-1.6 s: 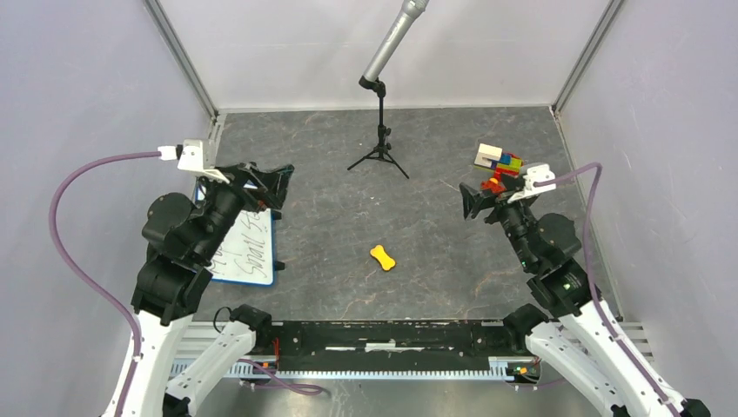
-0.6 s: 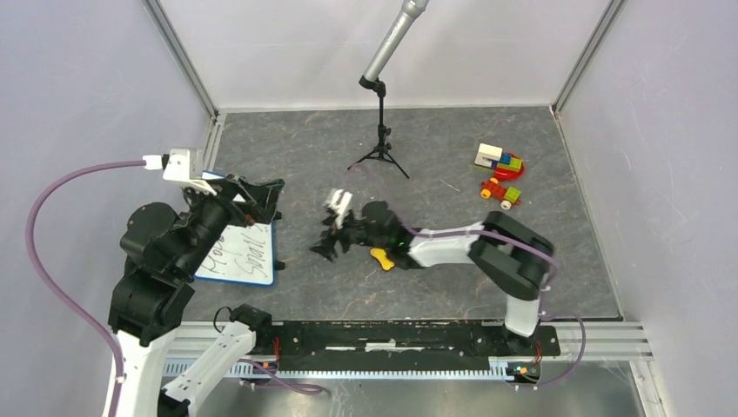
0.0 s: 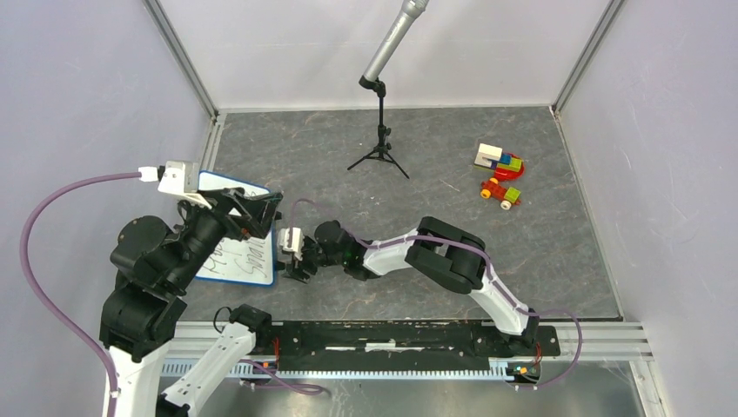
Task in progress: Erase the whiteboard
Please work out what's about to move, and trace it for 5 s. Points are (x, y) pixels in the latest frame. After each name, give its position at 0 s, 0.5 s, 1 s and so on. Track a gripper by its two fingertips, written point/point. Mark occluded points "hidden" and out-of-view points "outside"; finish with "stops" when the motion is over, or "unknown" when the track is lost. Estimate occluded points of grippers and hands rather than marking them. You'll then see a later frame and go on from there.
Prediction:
blue-framed whiteboard: (235, 230) (251, 231) (273, 232) (314, 234) (322, 237) stops
robot's left gripper: (245, 186)/(280, 190) (247, 190)/(282, 195) (258, 195)/(291, 197) (275, 192)/(308, 188) (268, 201)/(294, 187) (276, 198)/(300, 185) (275, 196)/(298, 184) (274, 196)/(299, 184) (278, 198)/(301, 186) stops
robot's right gripper: (283, 274)/(285, 252) (274, 271)/(275, 264) (308, 273)/(309, 269) (348, 280)/(349, 276) (354, 284)/(355, 280) (363, 284)/(377, 258) (373, 259)/(393, 242) (377, 260)/(392, 247) (377, 256)/(386, 248) stops

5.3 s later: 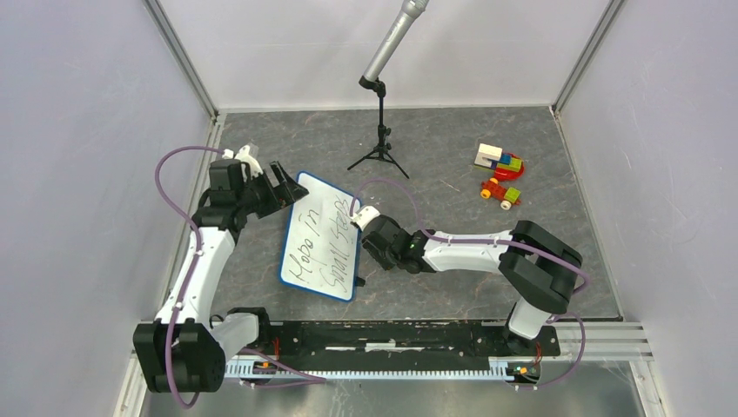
yellow bone-shaped eraser: hidden (343, 217) (328, 204) (320, 208) (306, 218) (312, 215) (311, 215) (322, 221) (311, 234) (327, 239) (300, 253)
robot's left gripper: (284, 201)/(306, 190) (292, 204)/(309, 196) (296, 195)/(305, 190) stops
robot's right gripper: (379, 255)/(385, 250) (358, 225)/(363, 220) (322, 202)/(327, 197) (318, 210)/(322, 206) (303, 217)/(307, 212) (310, 213)/(314, 209) (310, 214)/(315, 210) (321, 220)/(326, 216) (304, 238)/(308, 233) (327, 239)/(332, 234) (294, 254)/(298, 248)

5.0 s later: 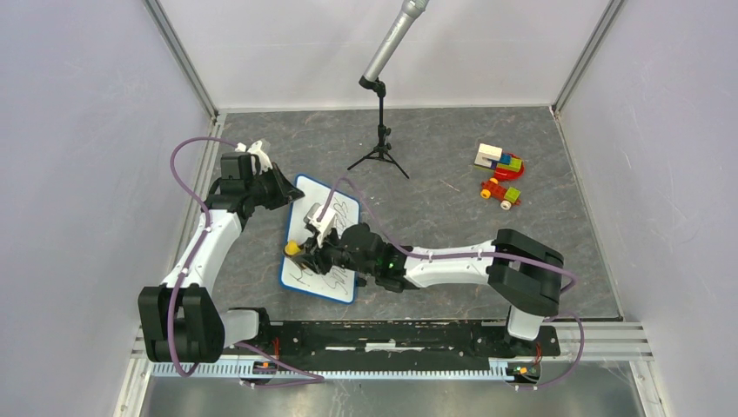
yellow bone-shaped eraser: (297, 255) (325, 250) (307, 259) (327, 255) (317, 256) (302, 266) (298, 277) (310, 281) (299, 274) (311, 273) (301, 270)
robot's right gripper: (294, 255)/(298, 249) (323, 250)/(327, 245) (302, 259)/(306, 253) (325, 256)/(329, 251) (305, 257)/(309, 252) (306, 255)/(310, 249) (300, 283)/(303, 276) (309, 281)/(311, 274) (296, 274)/(298, 267) (312, 273)/(314, 266) (291, 267)/(294, 260)

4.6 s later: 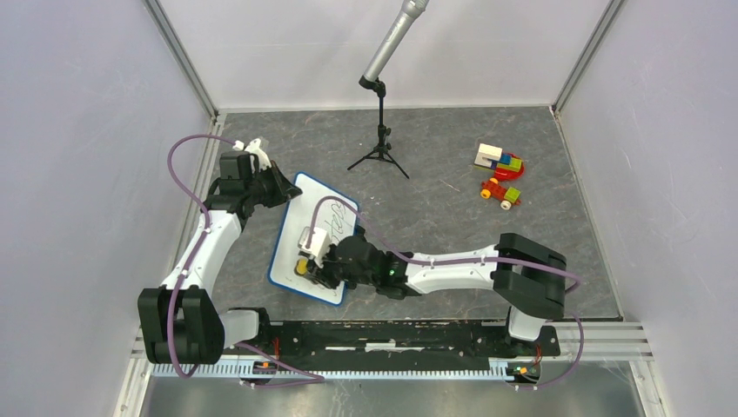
yellow bone-shaped eraser: (307, 272) (299, 269) (293, 268) (294, 275) (295, 281) hidden hidden (339, 289) (326, 280) stops
robot's left gripper: (298, 191)/(299, 191) (298, 191)/(299, 191) (298, 191)/(299, 191) (297, 191)/(298, 191) (297, 192)/(298, 192) (297, 192)/(298, 192) (298, 191)/(299, 191) (285, 206)/(304, 200) (280, 214)/(297, 208) (289, 213)/(297, 211) (290, 212)/(297, 211)
robot's right gripper: (305, 272)/(308, 266) (307, 273)/(310, 266) (287, 264)/(290, 257) (305, 279)/(307, 272) (287, 281)/(290, 274) (331, 294)/(333, 288) (309, 282)/(311, 275) (341, 293)/(344, 287) (310, 267)/(313, 261) (332, 276)/(335, 271) (305, 276)/(308, 270)

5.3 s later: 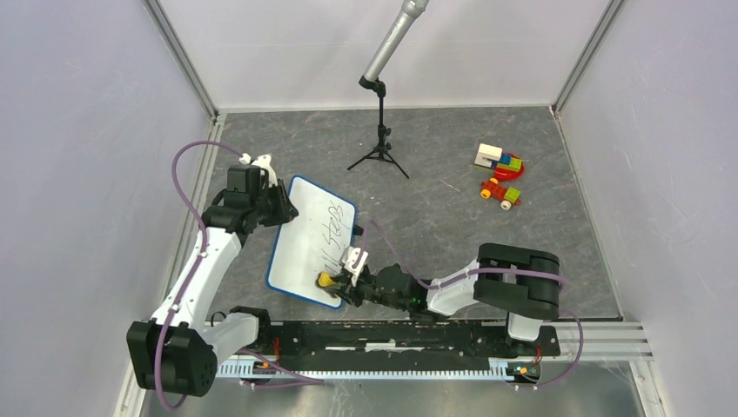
yellow bone-shaped eraser: (329, 283) (301, 270) (318, 266) (303, 255) (331, 258) (311, 254) (329, 263) (321, 255) (330, 249) (313, 235) (322, 237)
robot's right gripper: (327, 285)/(329, 279) (298, 270)/(301, 265) (326, 268)/(329, 264) (300, 254)/(303, 249) (330, 259)/(333, 254) (309, 254)/(312, 249) (335, 267)/(338, 262) (297, 245)/(301, 240) (330, 249)/(334, 245) (310, 233)/(313, 229) (324, 239)/(327, 235)

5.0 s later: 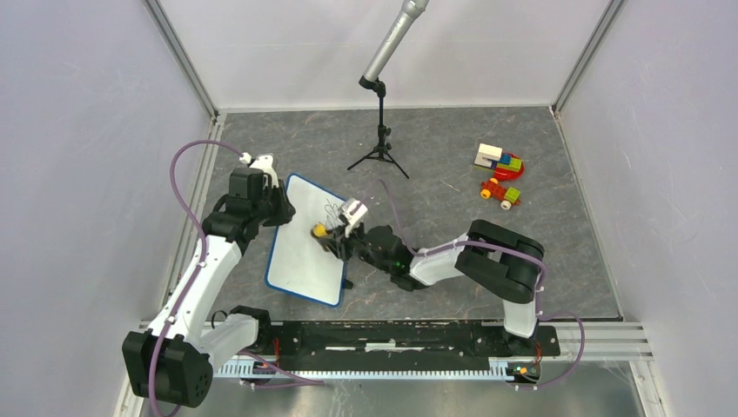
yellow bone-shaped eraser: (323, 237) (306, 227) (317, 231) (327, 232) (336, 230) (323, 219) (311, 206) (334, 207) (316, 198) (339, 212) (314, 213)
robot's right gripper: (321, 237)/(324, 233) (324, 233)/(327, 230) (325, 235)/(329, 232) (338, 232)/(341, 230) (326, 225)/(330, 223) (334, 220)/(338, 218) (311, 203)/(315, 201) (341, 207)/(344, 206) (314, 196)/(318, 194) (340, 210)/(344, 209) (315, 211)/(319, 209)

